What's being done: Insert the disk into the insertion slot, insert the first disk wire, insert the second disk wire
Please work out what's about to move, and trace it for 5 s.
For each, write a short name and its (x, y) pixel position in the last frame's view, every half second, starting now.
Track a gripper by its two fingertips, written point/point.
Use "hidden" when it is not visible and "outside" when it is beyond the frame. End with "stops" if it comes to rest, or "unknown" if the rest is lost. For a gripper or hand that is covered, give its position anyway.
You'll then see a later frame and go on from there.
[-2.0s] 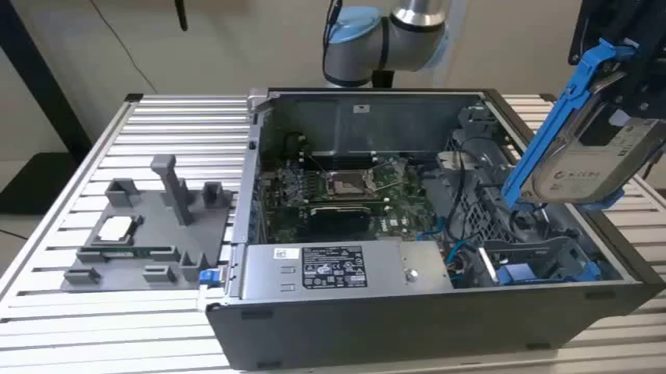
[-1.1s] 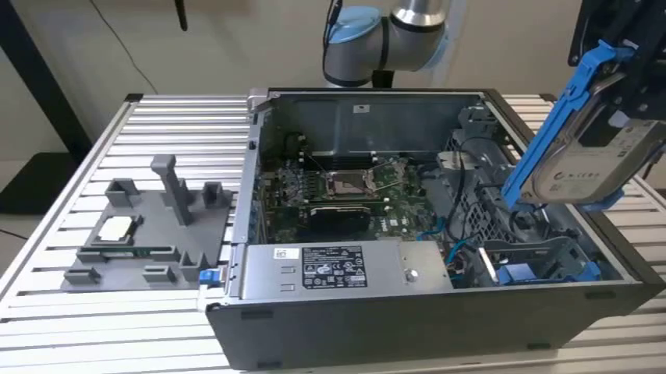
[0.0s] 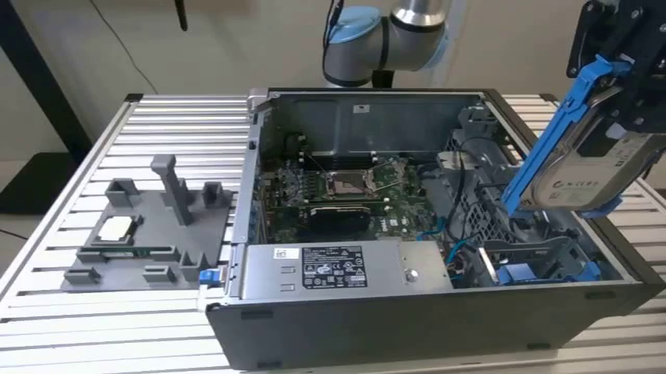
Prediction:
hard disk in blue caddy: (603, 144) (600, 152) (598, 160) (596, 167) (594, 172) (590, 179) (586, 187) (582, 193) (579, 198) (576, 203) (575, 206)
gripper: (572, 137)/(588, 153) (572, 145)/(587, 162) (569, 153)/(585, 170) (567, 160)/(582, 177) (565, 165)/(580, 182) (561, 171)/(577, 188) (558, 178)/(573, 195) (554, 184)/(569, 201) (552, 189)/(566, 206) (549, 193)/(563, 211) (547, 197)/(560, 214)

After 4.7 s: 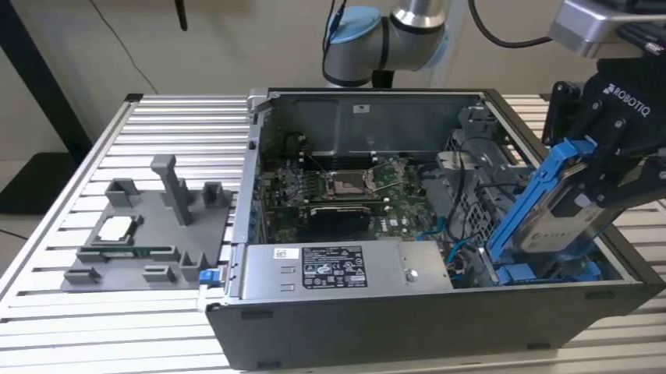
hard disk in blue caddy: (575, 205) (574, 206) (573, 207) (572, 208) (570, 212) (568, 217) (566, 221) (559, 229) (556, 232) stops
gripper: (548, 195)/(562, 212) (546, 198)/(560, 215) (546, 198)/(559, 215) (546, 199)/(559, 216) (543, 203)/(556, 220) (539, 209)/(552, 226) (537, 211)/(550, 229) (536, 208)/(552, 231) (536, 207)/(552, 230) (530, 201)/(549, 230) (529, 205)/(540, 223)

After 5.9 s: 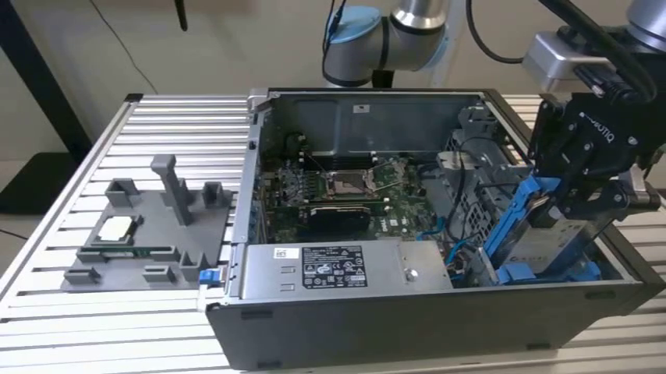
hard disk in blue caddy: (552, 230) (541, 243) (531, 256) (520, 270) (516, 275) stops
gripper: (529, 204)/(539, 221) (529, 204)/(539, 221) (528, 201)/(541, 224) (529, 200)/(542, 222) (528, 197)/(540, 219) (526, 191)/(538, 214) (523, 184)/(534, 206) (521, 177)/(532, 199) stops

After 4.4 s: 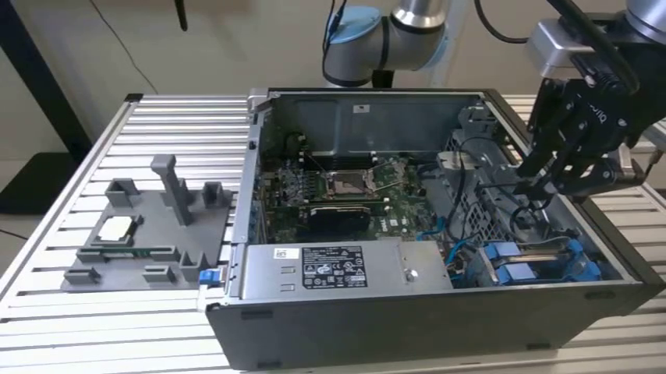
gripper: (525, 174)/(535, 196) (522, 177)/(532, 198) (522, 179)/(530, 197) (523, 183)/(528, 194) (524, 184)/(528, 193) (524, 185)/(527, 192) (529, 186)/(532, 192) (536, 187)/(539, 193) (544, 188)/(547, 195) (553, 190)/(556, 196) (558, 191)/(561, 197)

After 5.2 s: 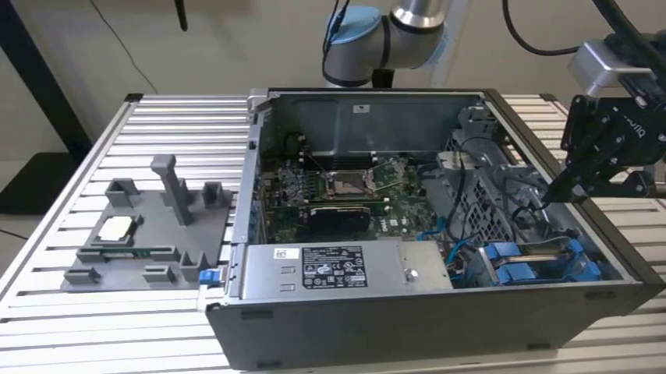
gripper: (557, 191)/(561, 197) (557, 191)/(561, 198) (558, 194)/(561, 200) (558, 197)/(562, 203) (560, 201)/(564, 207) (562, 207)/(566, 213) (562, 213)/(566, 219) stops

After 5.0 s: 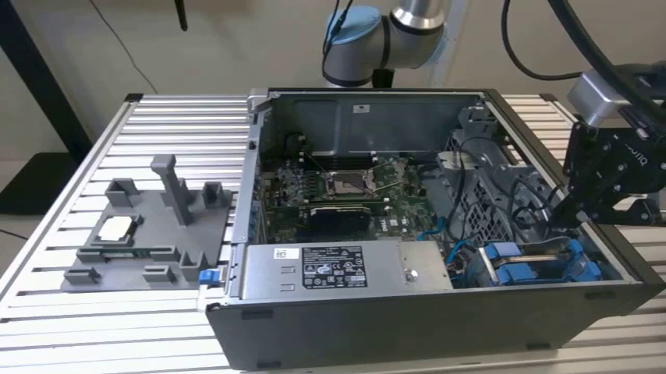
gripper: (562, 216)/(565, 223) (561, 217)/(565, 223) (562, 222)/(566, 228) (562, 227)/(566, 234) (559, 230)/(563, 237) (558, 232)/(561, 239) (557, 233)/(561, 240) (556, 234)/(560, 241) (557, 235)/(561, 241) (555, 237)/(559, 243) (554, 239)/(557, 246)

